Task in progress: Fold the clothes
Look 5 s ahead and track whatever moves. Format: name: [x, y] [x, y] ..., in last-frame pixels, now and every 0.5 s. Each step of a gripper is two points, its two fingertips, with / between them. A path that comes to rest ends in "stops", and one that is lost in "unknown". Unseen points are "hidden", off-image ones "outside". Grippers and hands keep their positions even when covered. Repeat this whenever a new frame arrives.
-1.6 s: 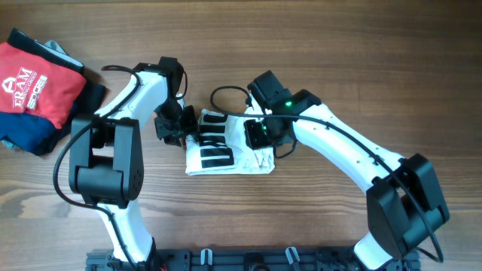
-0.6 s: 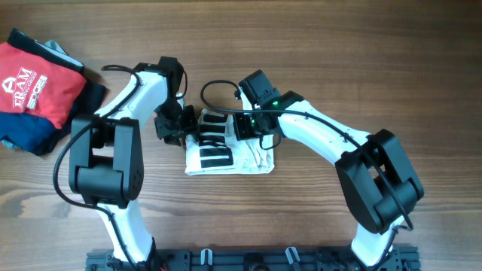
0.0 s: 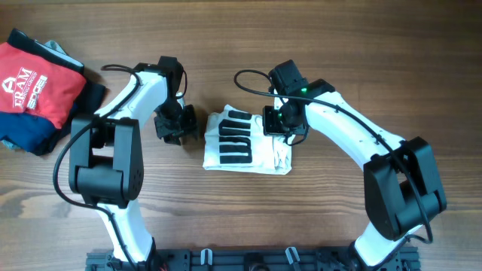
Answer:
white shirt with black lettering: [248, 142] [251, 144] [254, 146] [250, 147] [243, 147] [237, 148] [237, 148] [237, 157] [236, 158] [232, 160] [242, 158]
robot's left gripper: [183, 144]/[196, 139] [200, 92]/[215, 87] [219, 113]/[232, 112] [213, 133]/[213, 133] [192, 144]/[192, 144] [185, 113]/[206, 109] [203, 131]/[223, 129] [203, 148]/[216, 146] [202, 115]/[228, 108] [197, 137]/[221, 132] [205, 167]/[216, 164]
robot's right gripper: [270, 132]/[270, 132] [278, 136]/[278, 136] [279, 137]/[279, 137] [281, 138]/[281, 138] [290, 134]/[291, 134] [279, 139]/[287, 137] [277, 151]/[277, 151] [284, 147]/[292, 146] [274, 150]/[280, 149] [263, 173]/[267, 173] [275, 150]/[277, 149]

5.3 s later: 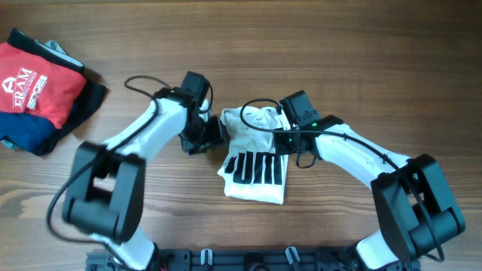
white shirt with black lettering: [255, 155] [255, 155] [260, 160] [187, 126] [114, 92] [41, 58] [38, 71] [37, 78] stops
robot's left gripper: [208, 156]/[225, 150] [211, 126]/[237, 120] [250, 138]/[265, 139] [243, 125]/[243, 125] [110, 64]/[111, 64] [18, 49]/[18, 48] outside outside/[11, 40] [24, 77]/[46, 53] [27, 79]/[47, 56] [105, 60]/[136, 45]
robot's right gripper: [279, 143]/[284, 142] [279, 125]/[290, 123] [284, 131]/[295, 129] [290, 134]/[299, 132] [299, 130]/[309, 128] [300, 133]/[311, 131] [301, 134]/[311, 132] [301, 135]/[312, 134] [301, 135]/[312, 134] [298, 136]/[316, 134] [287, 114]/[325, 112]

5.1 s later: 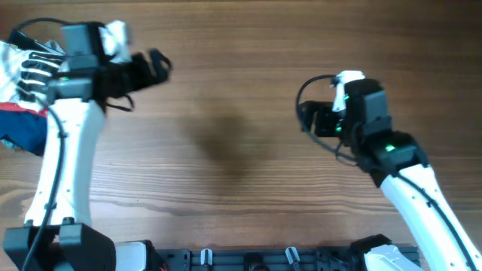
robot's left gripper: [132, 73]/[166, 62] [135, 117]/[177, 114] [131, 135]/[173, 136] [131, 135]/[173, 136] [131, 135]/[173, 136] [131, 135]/[173, 136] [131, 135]/[173, 136] [123, 168]/[166, 171] [127, 139]/[169, 143] [134, 143]/[173, 146] [134, 143]/[173, 146]
robot's right gripper: [300, 107]/[338, 107] [333, 121]/[374, 124] [353, 147]/[394, 155] [353, 147]/[394, 153] [341, 138]/[386, 129] [332, 143]/[373, 135] stops

